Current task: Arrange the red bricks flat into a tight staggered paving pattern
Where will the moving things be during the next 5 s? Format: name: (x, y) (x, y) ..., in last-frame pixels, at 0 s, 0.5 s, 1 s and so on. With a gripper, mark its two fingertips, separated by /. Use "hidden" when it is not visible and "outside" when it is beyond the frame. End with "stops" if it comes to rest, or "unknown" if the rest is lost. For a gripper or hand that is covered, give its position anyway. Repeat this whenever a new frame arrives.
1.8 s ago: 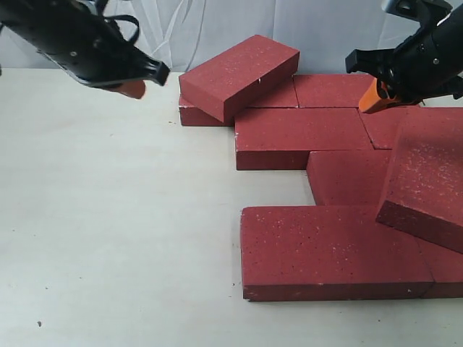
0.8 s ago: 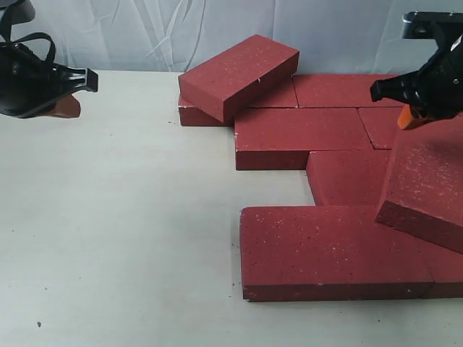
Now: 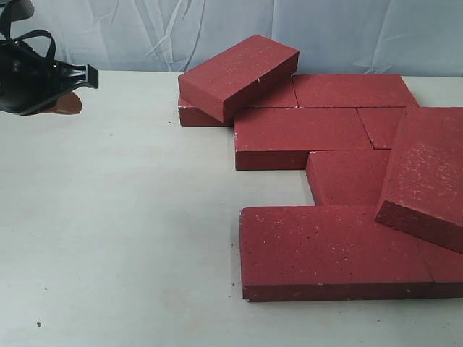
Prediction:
speckled red brick: (450, 179) (352, 158) (327, 152) (326, 151) (295, 159) (257, 169) (218, 179) (181, 195) (176, 197) (169, 203) (158, 211)
robot's right gripper: outside (389, 165)/(389, 165) (399, 147)/(399, 147) (440, 99)/(440, 99) (415, 111)/(415, 111) (356, 124)/(356, 124) (293, 137)/(293, 137) (250, 156)/(250, 156) (258, 111)/(258, 111) (257, 159)/(257, 159) (225, 172)/(225, 172)

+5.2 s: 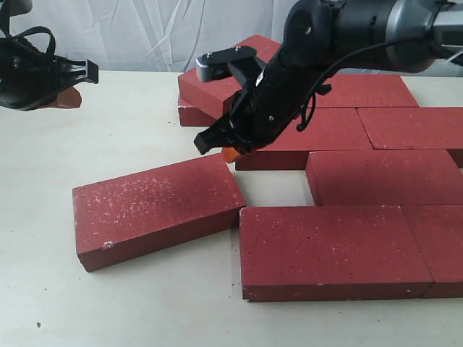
speckled red brick: (158, 211) (158, 211) (158, 211) (158, 211) (158, 211) (158, 211) (158, 211) (157, 209) (156, 204) (158, 200) (160, 197)
robot's left gripper: (79, 100)/(79, 100) (76, 104)/(76, 104) (104, 133)/(105, 133) (144, 153)/(144, 153) (148, 180)/(148, 180) (145, 212)/(146, 212) (101, 267)/(101, 267) (95, 278)/(95, 278) (79, 253)/(79, 253) (88, 236)/(88, 236) (79, 213)/(79, 213)
robot's right gripper: (225, 158)/(225, 158) (289, 118)/(289, 118) (288, 119)/(288, 119) (288, 119)/(288, 119) (288, 119)/(288, 119) (288, 119)/(288, 119) (288, 119)/(288, 119) (289, 119)/(289, 119) (289, 119)/(289, 119) (289, 120)/(289, 120) (288, 135)/(288, 135)

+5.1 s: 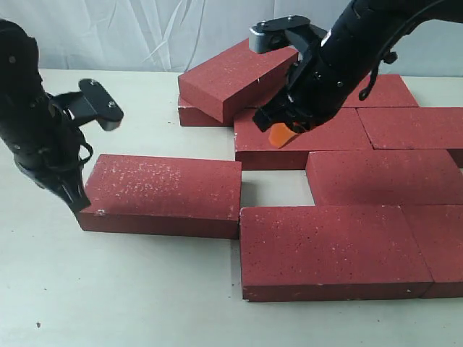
robot's left gripper: (74, 192)/(74, 192) (39, 144)/(40, 144) (52, 166)/(52, 166) (63, 185)/(63, 185) (74, 182)/(74, 182) (74, 180)/(75, 180) (56, 137)/(57, 137) (55, 124)/(56, 124) (57, 135)/(57, 135) (62, 133)/(62, 133) (62, 153)/(62, 153)
robot's right gripper: (273, 143)/(273, 143) (217, 214)/(217, 214) (208, 237)/(208, 237) (207, 225)/(207, 225) (207, 218)/(207, 218) (203, 213)/(203, 213) (273, 132)/(273, 132) (321, 118)/(321, 118) (320, 118)/(320, 118) (317, 116)/(317, 116) (316, 117)/(316, 117)

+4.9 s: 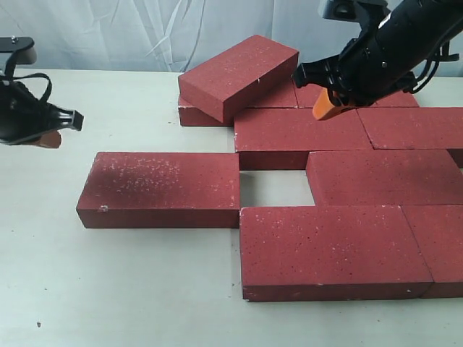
speckled red brick: (161, 190) (163, 188) (169, 184) (163, 188) (162, 189) (162, 189) (162, 189) (162, 189) (163, 189) (165, 189) (172, 189)
robot's left gripper: (59, 142)/(59, 142) (81, 180)/(81, 180) (106, 176)/(107, 176) (90, 185)/(90, 185) (88, 184)/(88, 184) (89, 183)/(89, 183) (89, 183)/(89, 183) (89, 183)/(89, 183) (89, 183)/(89, 183) (92, 181)/(93, 181) (102, 179)/(102, 179)
robot's right gripper: (317, 114)/(317, 114) (315, 120)/(315, 120) (315, 120)/(315, 120) (316, 126)/(316, 126) (252, 180)/(252, 180) (221, 217)/(221, 217) (225, 219)/(225, 219) (225, 215)/(225, 215) (226, 204)/(226, 204) (257, 159)/(257, 159) (258, 159)/(258, 159)

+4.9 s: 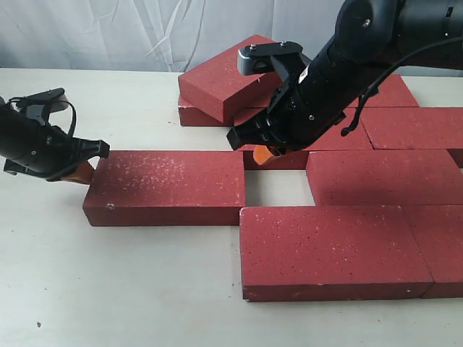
speckled red brick: (166, 189) (192, 189) (218, 189) (230, 189) (239, 189) stops
robot's left gripper: (96, 178)/(96, 178) (123, 178)/(123, 178) (148, 189)/(149, 189) (153, 184)/(153, 184) (158, 185)/(159, 185) (172, 187)/(172, 187) (167, 192)/(167, 192) (139, 174)/(139, 174) (130, 148)/(130, 148) (82, 96)/(82, 96) (70, 94)/(70, 94)
robot's right gripper: (258, 159)/(258, 159) (258, 159)/(258, 159) (257, 158)/(257, 158) (257, 157)/(257, 157) (257, 157)/(257, 157) (257, 157)/(257, 157) (257, 156)/(257, 156) (256, 156)/(256, 156) (256, 155)/(256, 155) (252, 140)/(252, 140) (250, 82)/(250, 82)

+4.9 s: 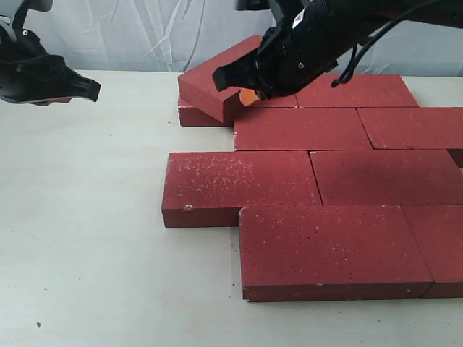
red brick: (239, 76) (239, 76) (239, 76) (239, 76) (239, 76) (239, 76) (237, 77) (231, 79) (226, 81) (209, 82) (198, 83)
robot's left gripper: (69, 95)/(70, 95) (77, 91)/(78, 91) (83, 82)/(84, 82) (119, 98)/(119, 98) (137, 103)/(138, 103) (142, 83)/(143, 83) (143, 77)/(143, 77) (143, 71)/(143, 71) (143, 76)/(143, 76) (115, 97)/(115, 97) (70, 95)/(70, 95)
robot's right gripper: (245, 99)/(245, 99) (302, 2)/(302, 2) (340, 49)/(340, 49) (342, 40)/(342, 40) (328, 20)/(328, 20) (311, 21)/(311, 21) (319, 27)/(319, 27) (296, 40)/(296, 40) (286, 47)/(286, 47) (300, 65)/(300, 65) (257, 78)/(257, 78)

